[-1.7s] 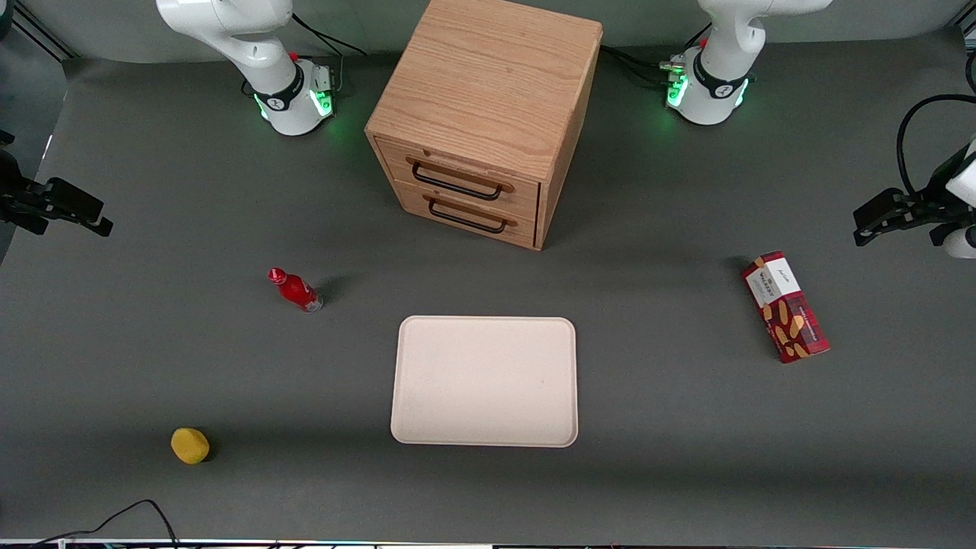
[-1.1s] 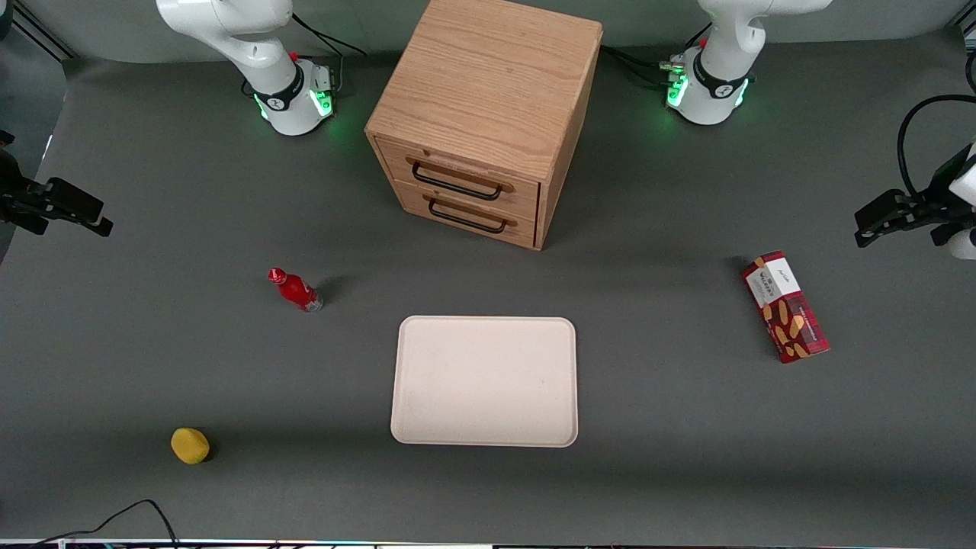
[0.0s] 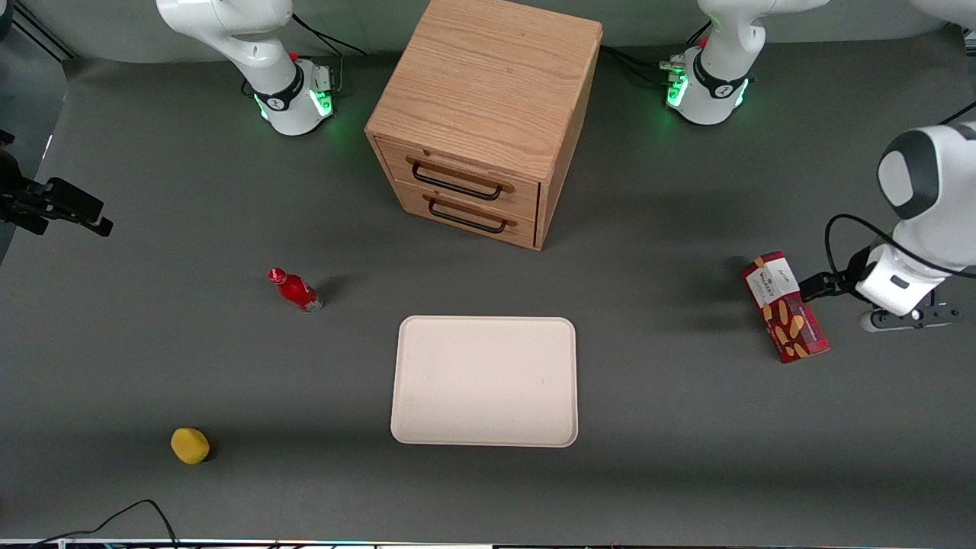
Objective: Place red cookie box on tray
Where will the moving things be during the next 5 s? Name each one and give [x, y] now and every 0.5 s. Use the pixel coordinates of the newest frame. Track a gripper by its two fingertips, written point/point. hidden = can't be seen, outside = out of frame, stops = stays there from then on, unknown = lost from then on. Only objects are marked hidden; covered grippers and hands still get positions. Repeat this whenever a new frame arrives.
red cookie box: [787, 308] [787, 308] [786, 308] [785, 307] [784, 307] [800, 278] [818, 240] [720, 215] [621, 266] [574, 308] [537, 343]
gripper: [805, 297]/[855, 292] [792, 319]/[836, 312] [780, 325]/[820, 316] [774, 322]/[805, 315] [780, 319]/[793, 316] [788, 300]/[800, 298] [814, 256]/[829, 254] [723, 230]/[739, 225] [615, 283]/[630, 278] [551, 329]/[566, 325] [531, 354]/[545, 351]

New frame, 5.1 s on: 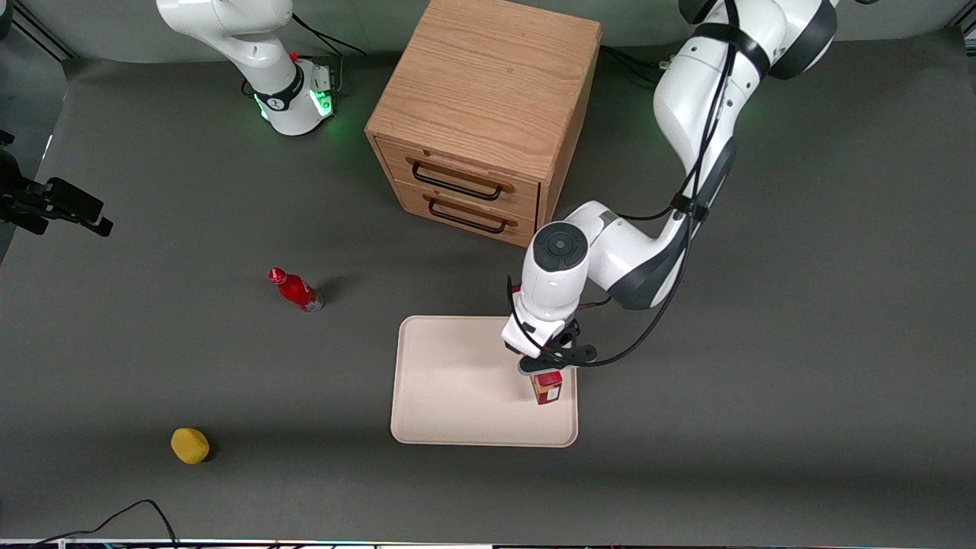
red cookie box: [535, 345] [534, 351] [537, 357] [539, 362] [540, 367] stops
gripper: [530, 355]/[544, 352] [529, 362]/[542, 359] [532, 368]/[545, 365] [542, 380]/[555, 377] [538, 384]/[554, 381] [524, 386]/[565, 377] [529, 392]/[571, 381] [561, 366]/[609, 355] [671, 306]/[728, 302] [792, 274]/[852, 273] [886, 245]/[949, 244]

